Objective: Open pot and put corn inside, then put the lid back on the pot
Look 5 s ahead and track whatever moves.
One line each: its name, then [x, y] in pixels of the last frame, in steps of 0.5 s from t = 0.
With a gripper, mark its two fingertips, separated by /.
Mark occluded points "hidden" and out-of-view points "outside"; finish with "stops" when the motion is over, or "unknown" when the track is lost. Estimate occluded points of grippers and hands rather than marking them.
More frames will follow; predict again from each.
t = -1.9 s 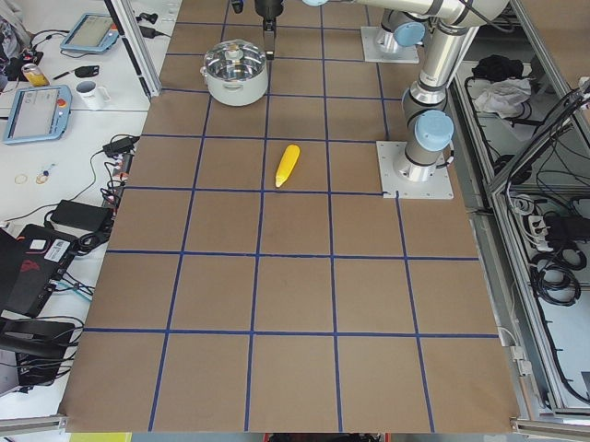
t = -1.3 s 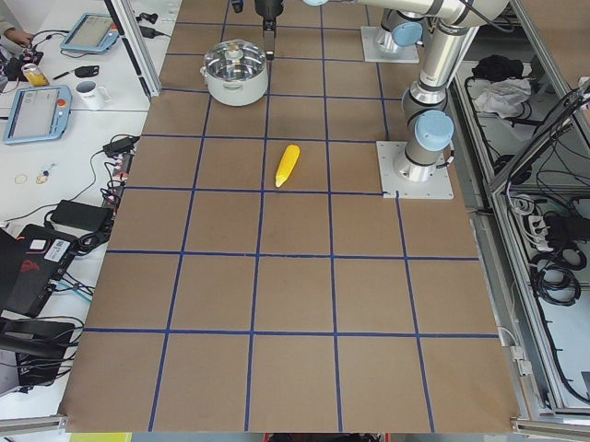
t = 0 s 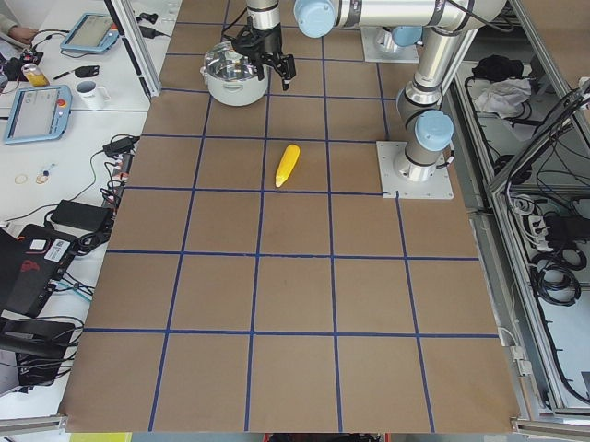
yellow corn cob: [288, 165] [288, 165] [288, 165] [288, 165] [288, 165] [288, 165] [288, 165] [289, 165] [288, 165] [282, 157] [264, 132]
robot's left gripper: [286, 91]/[263, 82] [288, 97]/[261, 91] [292, 121]/[266, 118] [296, 142]/[271, 138] [300, 157]/[277, 151] [301, 168]/[279, 162] [300, 168]/[278, 163] [299, 167]/[281, 163] [295, 167]/[284, 165] [285, 162]/[279, 161] [267, 148]/[260, 146]
robot's right gripper: outside outside outside outside [232, 29]/[235, 15] [234, 49]/[236, 35] [235, 55]/[236, 41] [233, 57]/[234, 45] [233, 56]/[234, 47] [232, 54]/[233, 46] [234, 30]/[234, 22]

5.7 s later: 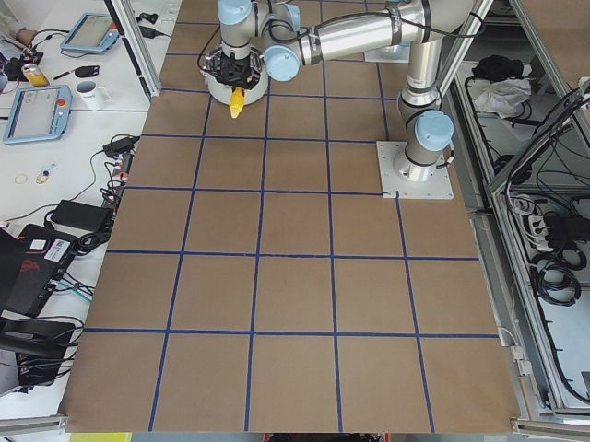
yellow corn cob: [238, 95] [228, 67] [228, 64] [228, 60] [228, 58] [231, 63] [234, 66] stops
robot's left gripper: [243, 97]/[235, 95] [231, 68]/[223, 66] [225, 60]/[218, 58] [229, 56]/[222, 54] [232, 56]/[225, 55] [234, 58]/[220, 55] [236, 54]/[216, 49] [235, 44]/[213, 36] [221, 73]/[196, 67] [238, 82]/[211, 70] [252, 81]/[229, 66]
robot's right gripper: outside outside outside outside outside outside outside outside [240, 22]/[242, 14] [234, 49]/[234, 41] [227, 48]/[227, 40]

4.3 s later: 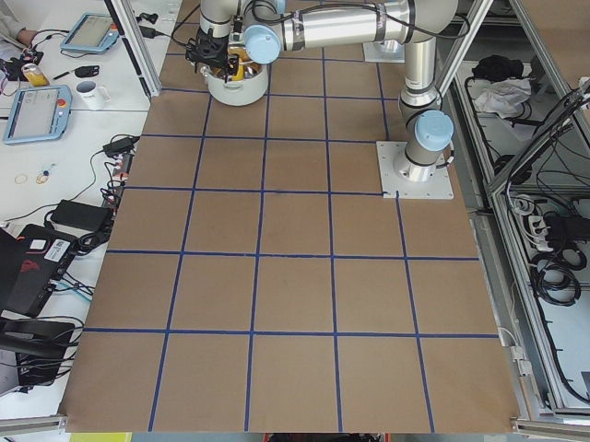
glass pot lid: [235, 39] [234, 45] [233, 51] [232, 57] stops
robot's left gripper: [225, 82]/[198, 74] [246, 79]/[222, 64] [262, 84]/[240, 69] [274, 88]/[260, 71] [273, 84]/[267, 66] stops
robot's right gripper: [236, 40]/[237, 32] [230, 50]/[230, 42] [226, 48]/[227, 40] [230, 52]/[231, 44] stops

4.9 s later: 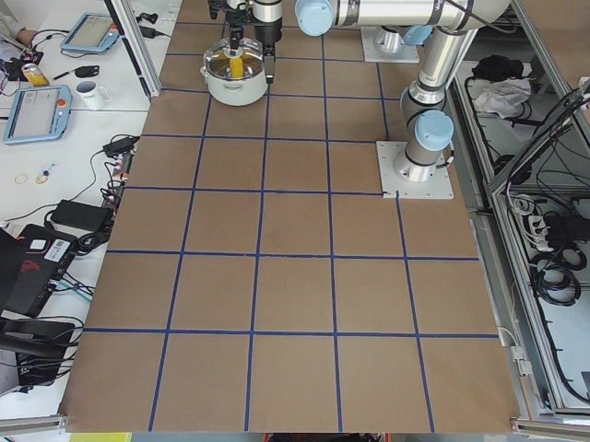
robot's right gripper: [233, 54]/[232, 46] [232, 54]/[232, 46] [231, 54]/[231, 46] [232, 55]/[232, 47] [232, 55]/[233, 47] [233, 55]/[233, 47] [233, 56]/[234, 48] [234, 57]/[235, 49] [234, 55]/[234, 42] [243, 29]/[244, 14] outside

